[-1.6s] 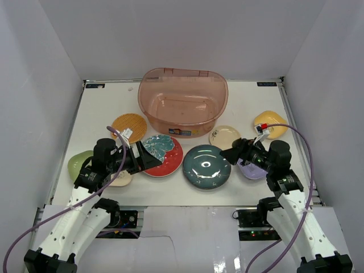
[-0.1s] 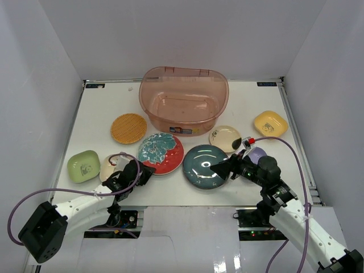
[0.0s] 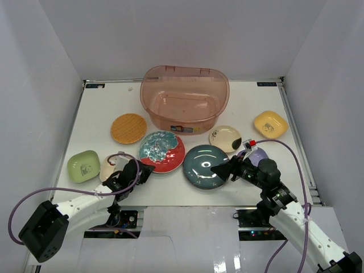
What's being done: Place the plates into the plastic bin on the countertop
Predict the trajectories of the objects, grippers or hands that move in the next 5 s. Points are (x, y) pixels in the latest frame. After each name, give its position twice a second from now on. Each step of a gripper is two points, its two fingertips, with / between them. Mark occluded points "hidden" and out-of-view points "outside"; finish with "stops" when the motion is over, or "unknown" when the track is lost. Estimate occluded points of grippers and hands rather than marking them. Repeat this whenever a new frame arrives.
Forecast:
red and teal floral plate: (162, 152) (170, 145) (178, 139) (189, 127) (188, 114) (185, 103) stops
dark teal round plate: (206, 167) (207, 167) (207, 167) (208, 168) (205, 168) (203, 167) (206, 153) (201, 111) (189, 90) (182, 97) (186, 101)
robot's left gripper: (153, 168)/(153, 167) (153, 168)/(153, 168) (146, 172)/(146, 172) (170, 135)/(170, 135) (169, 92)/(169, 92) (171, 103)/(171, 103) (167, 103)/(179, 96) (152, 80)/(165, 72) (112, 125)/(123, 114) (105, 142)/(114, 130) (111, 141)/(118, 132)
robot's right gripper: (211, 168)/(218, 165) (217, 172)/(225, 176) (224, 171)/(234, 176) (218, 174)/(226, 179) (218, 175)/(223, 179) (221, 175)/(221, 175) (225, 162)/(226, 162) (223, 115)/(223, 115) (206, 85)/(206, 85) (198, 95)/(198, 95) (202, 101)/(202, 101)

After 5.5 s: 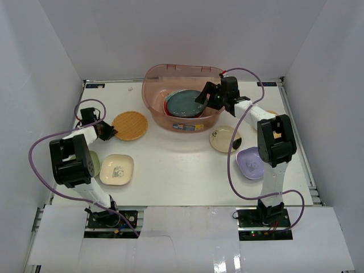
orange woven plate: (130, 126) (126, 123) (118, 98) (138, 72) (162, 88) (183, 105) stops
cream round plate: (225, 139) (225, 139) (225, 139) (225, 139) (230, 129) (232, 115) (216, 78) (190, 94) (182, 105) stops
robot's left gripper: (115, 133)/(116, 132) (113, 127)/(113, 127) (103, 108)/(103, 108) (113, 74)/(113, 74) (164, 90)/(164, 90) (169, 102)/(169, 102) (164, 102)/(176, 96) (126, 80)/(140, 72) (98, 139)/(111, 131) (91, 155)/(102, 147) (98, 150)/(98, 150)
robot's right gripper: (196, 100)/(207, 104) (210, 93)/(221, 95) (244, 125)/(253, 129) (238, 134)/(245, 137) (238, 137)/(238, 137) (254, 115)/(254, 115) (244, 74)/(244, 74) (203, 92)/(203, 92) (192, 101)/(196, 101) (193, 87)/(206, 86) (271, 112)/(283, 120)

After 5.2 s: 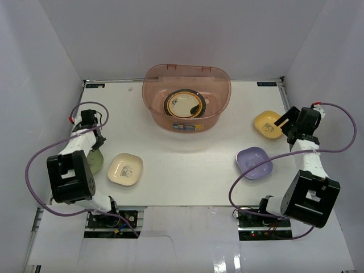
green square plate: (88, 161) (121, 105) (161, 84) (178, 97) (183, 102) stops
yellow square plate: (271, 125) (271, 125) (271, 117) (257, 81) (235, 59) (207, 71) (184, 91) (184, 101) stops
beige square plate: (125, 169) (125, 169) (125, 169) (125, 169) (125, 169) (125, 169) (125, 169) (125, 169) (131, 168) (147, 162) (159, 140)
purple square plate: (254, 163) (254, 163) (254, 163) (254, 163) (254, 163) (254, 163) (254, 163) (254, 163) (254, 163) (253, 159) (240, 127)
robot's left gripper: (97, 147)/(97, 147) (119, 86)/(119, 86) (182, 64)/(182, 64) (191, 89)/(191, 89) (189, 100)/(201, 101) (163, 90)/(181, 90) (111, 152)/(126, 142) (116, 189)/(129, 177) (122, 194)/(132, 184) (135, 176)/(135, 176) (143, 106)/(143, 106)
robot's right gripper: (279, 121)/(291, 131) (277, 131)/(288, 141) (277, 133)/(277, 133) (284, 86)/(284, 86) (246, 66)/(246, 66) (224, 68)/(224, 68) (195, 96)/(195, 96) (190, 97)/(202, 98) (212, 106)/(226, 104) (231, 160)/(248, 161) (239, 163)/(239, 163)

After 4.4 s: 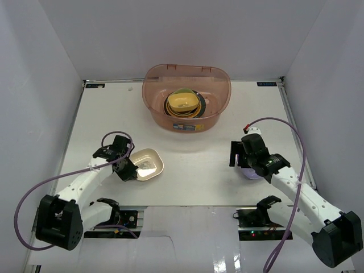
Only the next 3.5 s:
beige square plate: (146, 164) (158, 142) (170, 120) (181, 98) (181, 96) stops
purple square plate: (254, 163) (241, 130) (228, 98) (215, 65) (195, 81) (182, 96) stops
robot's left gripper: (135, 177)/(135, 177) (141, 112)/(141, 112) (175, 92)/(175, 92) (168, 105)/(173, 104) (155, 96)/(167, 90) (141, 109)/(156, 103) (136, 122)/(150, 123) (136, 142)/(149, 146)
robot's right gripper: (231, 159)/(248, 160) (239, 164)/(239, 164) (240, 96)/(240, 96) (201, 59)/(201, 59) (174, 92)/(174, 92) (164, 102)/(178, 93) (215, 124)/(230, 113) (234, 147)/(248, 140)

